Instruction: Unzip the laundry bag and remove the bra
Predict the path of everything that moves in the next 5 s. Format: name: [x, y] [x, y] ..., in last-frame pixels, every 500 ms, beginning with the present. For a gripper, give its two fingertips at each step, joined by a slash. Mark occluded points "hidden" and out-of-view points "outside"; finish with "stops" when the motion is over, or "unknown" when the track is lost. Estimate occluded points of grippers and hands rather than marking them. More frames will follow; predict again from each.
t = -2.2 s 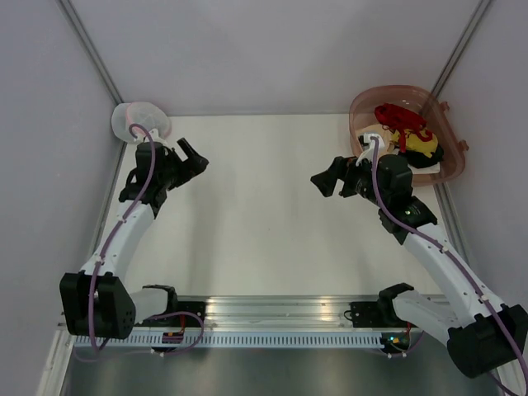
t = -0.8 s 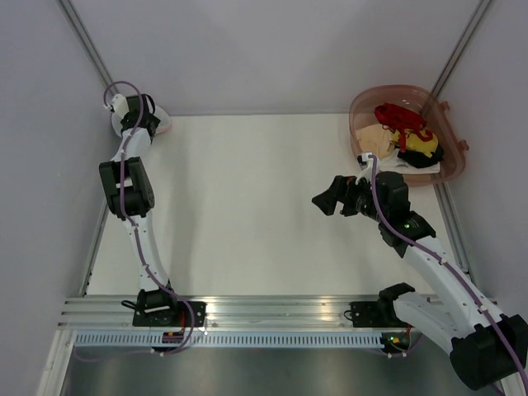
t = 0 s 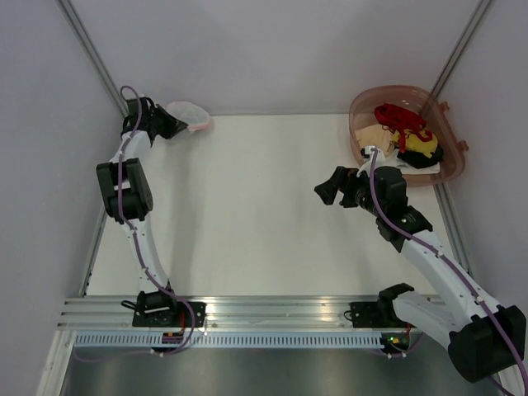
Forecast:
white mesh laundry bag with pink trim: [187, 116] [250, 185] [285, 225] [278, 220] [277, 212] [278, 204] [275, 201] [269, 203] [269, 204] [266, 207] [258, 210]
robot's left gripper: [188, 125]/[188, 125] [259, 185]/[259, 185] [262, 234]/[262, 234] [257, 215]/[257, 215] [260, 206]/[260, 206] [247, 196]/[261, 200] [243, 203]/[259, 201] [254, 213]/[264, 206] [250, 219]/[259, 208] [252, 221]/[261, 207] [257, 200]/[257, 200]
robot's right gripper: [317, 188]/[339, 187] [325, 175]/[349, 179] [310, 195]/[330, 197] [307, 211]/[320, 208] [292, 225]/[306, 224] [292, 211]/[292, 211] [282, 222]/[282, 222] [273, 203]/[273, 203] [274, 202]/[274, 202] [272, 203]/[272, 203] [267, 212]/[267, 215]

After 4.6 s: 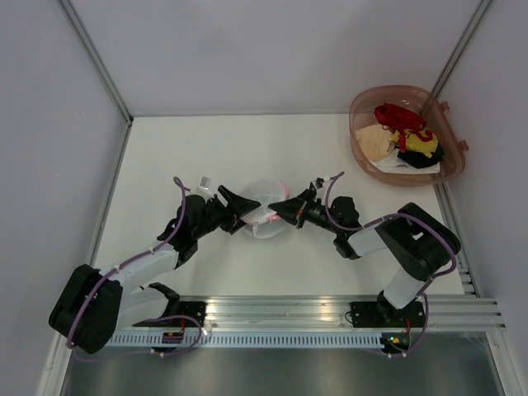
white mesh laundry bag with pink trim: [265, 209] [255, 211] [245, 214] [242, 215] [242, 215] [243, 214] [240, 218] [237, 222] stops
robot's left gripper: [252, 216]/[259, 203] [255, 201]/[255, 201] [246, 205]/[246, 205] [246, 207]/[246, 207] [246, 207]/[246, 207] [246, 206]/[246, 206] [247, 215]/[247, 215] [243, 219]/[243, 219] stops
robot's right gripper: [269, 207]/[269, 207] [265, 211]/[268, 218] [268, 217]/[282, 213] [259, 233]/[270, 228] [256, 237]/[264, 233] [257, 234]/[257, 234] [263, 236]/[263, 236] [255, 246]/[262, 241] [250, 248]/[256, 245] [249, 250]/[255, 246] [250, 248]/[251, 248]

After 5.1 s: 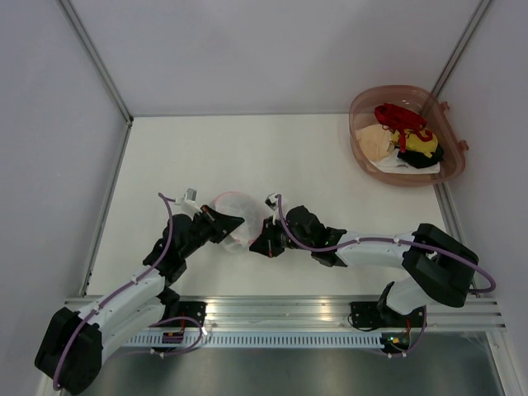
white mesh laundry bag with pink trim: [236, 221] [241, 225] [254, 223] [265, 219] [266, 220] [261, 228] [261, 228] [262, 219] [278, 209] [291, 207] [294, 231]
robot's left gripper: [243, 218]/[243, 218] [241, 226]/[241, 226] [255, 238]/[255, 238] [245, 217]/[263, 214] [234, 241]/[250, 233] [239, 249]/[253, 237] [251, 234]/[251, 234] [250, 223]/[250, 223] [264, 220]/[264, 220] [242, 208]/[262, 205] [244, 240]/[259, 228]
robot's right gripper: [250, 248]/[250, 248] [272, 237]/[272, 237] [287, 227]/[287, 227] [311, 216]/[311, 216] [269, 251]/[269, 251] [246, 253]/[246, 253] [251, 252]/[251, 252] [277, 238]/[277, 238] [309, 214]/[309, 214] [324, 207]/[324, 207] [276, 240]/[276, 240]

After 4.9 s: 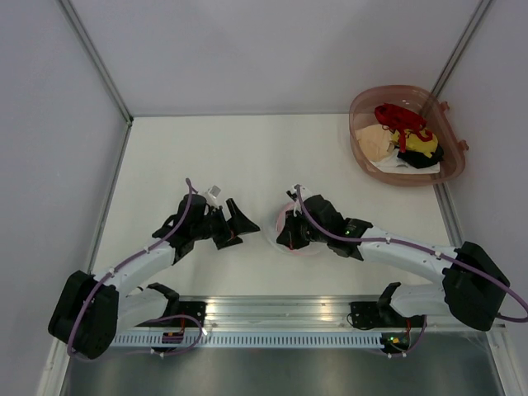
white mesh laundry bag with pink trim: [295, 229] [293, 241] [286, 243] [284, 243] [280, 240] [258, 228] [257, 226] [260, 226] [261, 225] [267, 221] [267, 222]
robot's left gripper: [243, 239]/[258, 228] [258, 222]/[270, 211] [277, 218]/[290, 215] [284, 231]/[286, 231] [278, 224]/[278, 224] [247, 207]/[247, 207] [242, 208]/[253, 204] [222, 205]/[240, 197] [221, 211]/[240, 202] [237, 216]/[252, 209] [239, 206]/[254, 199]
robot's right gripper: [278, 240]/[278, 240] [266, 245]/[266, 245] [269, 250]/[269, 250] [275, 248]/[275, 248] [277, 243]/[277, 243] [278, 247]/[278, 247] [295, 233]/[295, 233] [283, 230]/[296, 223] [270, 215]/[282, 208] [280, 204]/[280, 204] [284, 197]/[284, 197]

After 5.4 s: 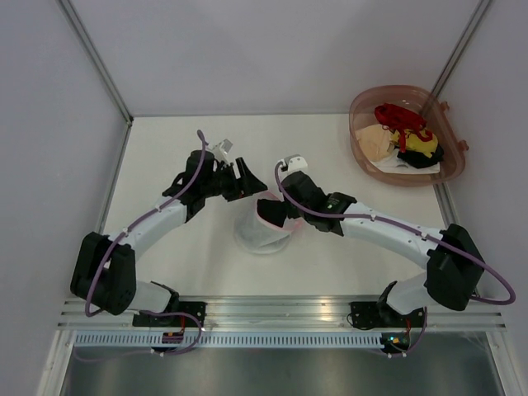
white mesh laundry bag with pink trim: [266, 224] [266, 224] [271, 223] [280, 228] [282, 231] [277, 233] [273, 234] stops
black bra: [268, 220] [269, 220] [269, 220] [268, 222] [267, 225] [264, 229] [262, 231] stops
robot's left gripper: [253, 192]/[267, 187] [247, 202]/[262, 201] [255, 205]/[255, 205] [254, 207]/[254, 207] [253, 218]/[253, 218] stops
robot's right gripper: [290, 202]/[290, 202] [297, 199]/[297, 199] [318, 202]/[318, 202] [298, 216]/[315, 217] [273, 210]/[288, 208] [268, 214]/[277, 212] [263, 212]/[283, 206] [269, 221]/[286, 218] [260, 218]/[271, 216] [269, 218]/[282, 216] [267, 215]/[280, 211]

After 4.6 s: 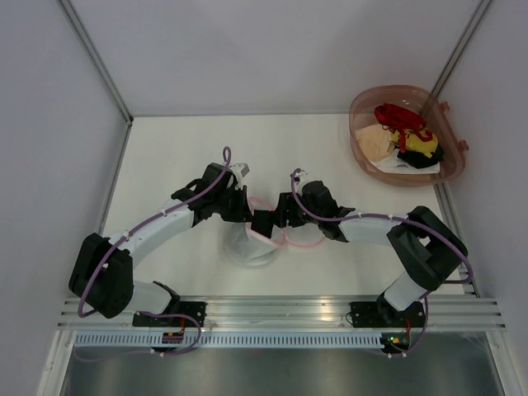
white mesh laundry bag with pink trim: [270, 233] [270, 233] [270, 233] [269, 234] [284, 212] [295, 201] [295, 227] [289, 246] stops
black bra: [260, 231] [260, 231] [260, 231] [258, 233] [274, 203] [287, 182] [302, 172] [314, 120] [419, 102] [407, 111] [386, 122]
robot's right gripper: [270, 219]/[284, 216] [264, 213]/[277, 209] [262, 218]/[273, 214] [264, 217]/[264, 217] [287, 180]/[287, 180] [311, 157]/[311, 157] [302, 139]/[302, 139] [338, 91]/[338, 91] [425, 59]/[425, 59] [382, 90]/[392, 101] [324, 131]/[341, 133]

